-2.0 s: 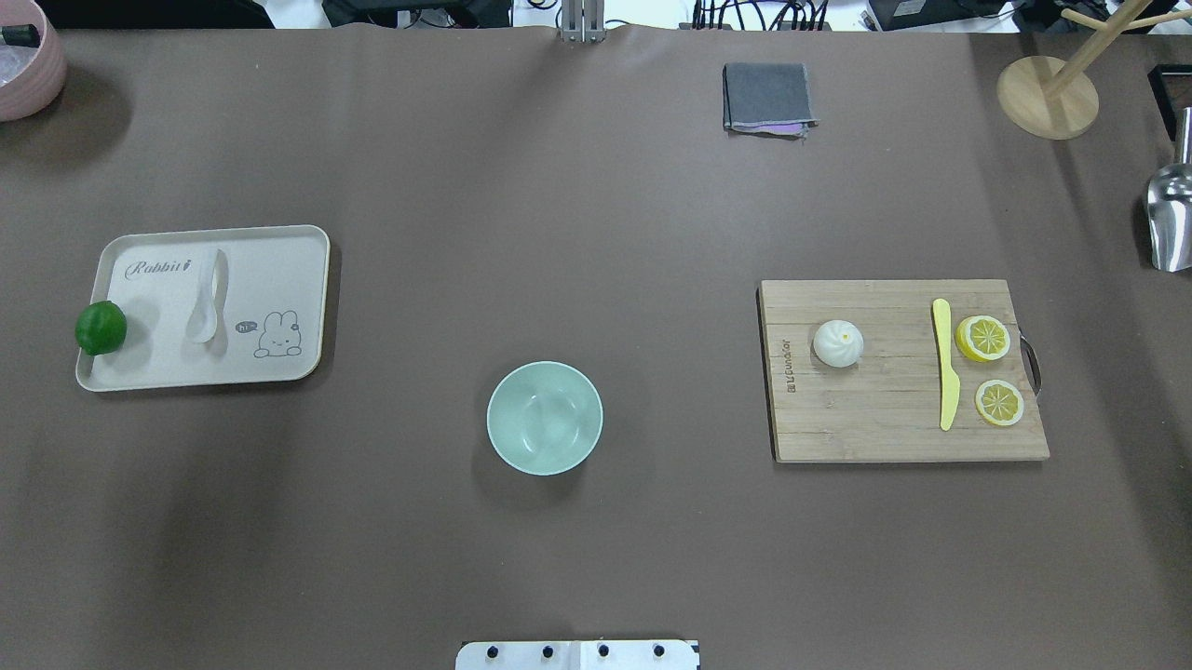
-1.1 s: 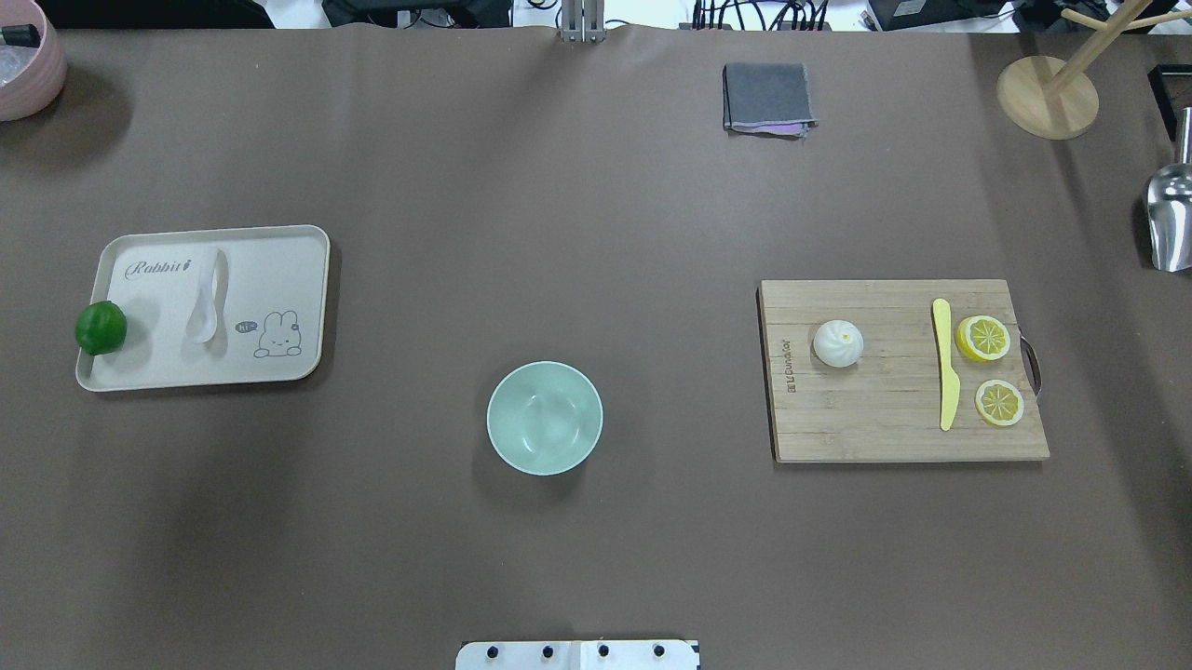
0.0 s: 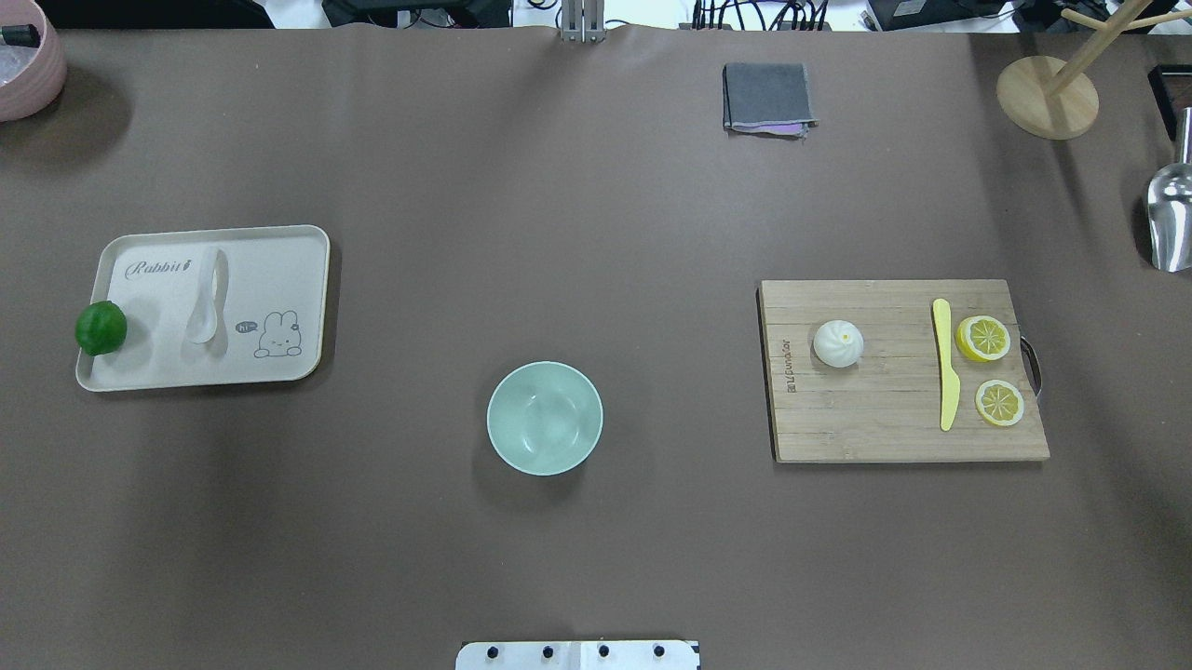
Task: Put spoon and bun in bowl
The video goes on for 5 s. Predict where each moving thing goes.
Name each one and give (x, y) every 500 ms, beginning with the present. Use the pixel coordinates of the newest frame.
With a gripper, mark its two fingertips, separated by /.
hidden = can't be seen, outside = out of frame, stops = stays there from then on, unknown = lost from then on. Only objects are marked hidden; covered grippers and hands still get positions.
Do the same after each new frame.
white ceramic spoon: (205, 301) (205, 301) (205, 301) (205, 301) (205, 301) (205, 301) (204, 302) (203, 301) (223, 291) (243, 280) (284, 275)
robot's left gripper: outside outside/(53, 200) (127, 226)/(189, 228) (177, 249)/(230, 252) (184, 254)/(219, 257) (196, 267)/(229, 270) (199, 274)/(225, 276) (195, 279)/(218, 281) (200, 279)/(212, 280) (215, 269)/(226, 270) (285, 247)/(296, 246)
robot's right gripper: outside (1181, 224)/outside (1077, 229)/(1161, 217) (1037, 236)/(1122, 229) stops

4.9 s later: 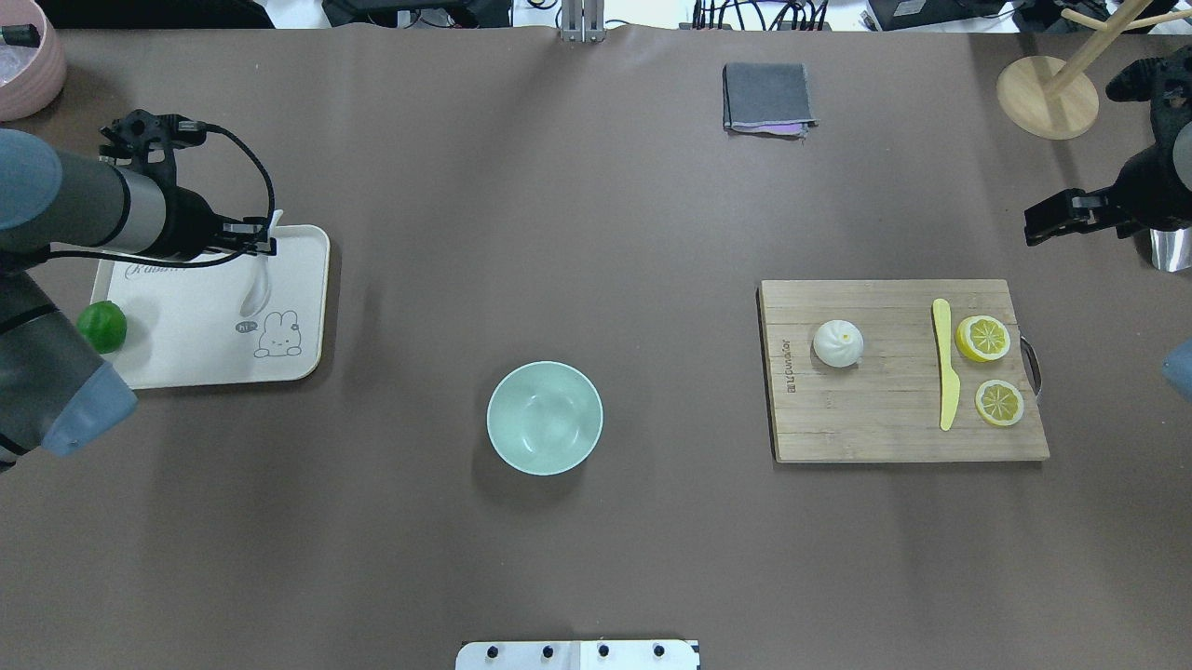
white ceramic spoon: (259, 272) (397, 301) (513, 369) (546, 434) (545, 427) (542, 396) stops
robot's left gripper: (264, 249)/(276, 248) (394, 269)/(405, 266) (505, 346)/(517, 342) (536, 406)/(548, 403) (537, 401)/(549, 400) (518, 381)/(551, 377) (418, 312)/(488, 309) (215, 241)/(285, 256) (180, 232)/(250, 250) stops
robot's right gripper: (1032, 236)/(1117, 228) (999, 234)/(1085, 232) (948, 246)/(1032, 247) (940, 250)/(1024, 251) (940, 250)/(1023, 251) (938, 251)/(1021, 251) (887, 261)/(968, 264) (825, 293)/(902, 294) (817, 311)/(889, 310) (812, 331)/(873, 330) (826, 339)/(844, 339)

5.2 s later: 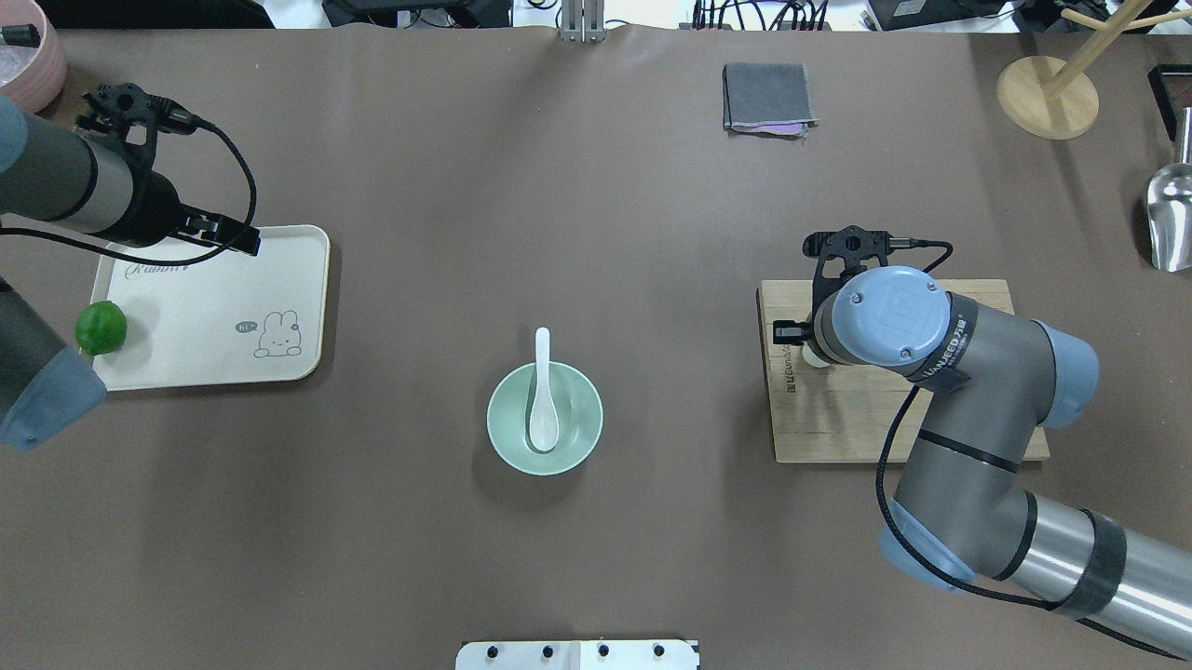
white steamed bun: (823, 344) (739, 342) hidden hidden hidden hidden (563, 437) stops
robot's left gripper: (185, 229)/(255, 246) (188, 230)/(258, 247) (188, 231)/(258, 248) (189, 231)/(259, 248) (190, 233)/(259, 249) (190, 237)/(259, 250) (94, 212)/(163, 236) outside outside outside outside
robot's right gripper: (813, 336)/(827, 336) (713, 336)/(728, 338) (583, 339)/(594, 342) (559, 362)/(570, 365) (532, 379)/(579, 393) (538, 332)/(612, 347) (697, 228)/(775, 223) (956, 177)/(1034, 156) outside outside outside

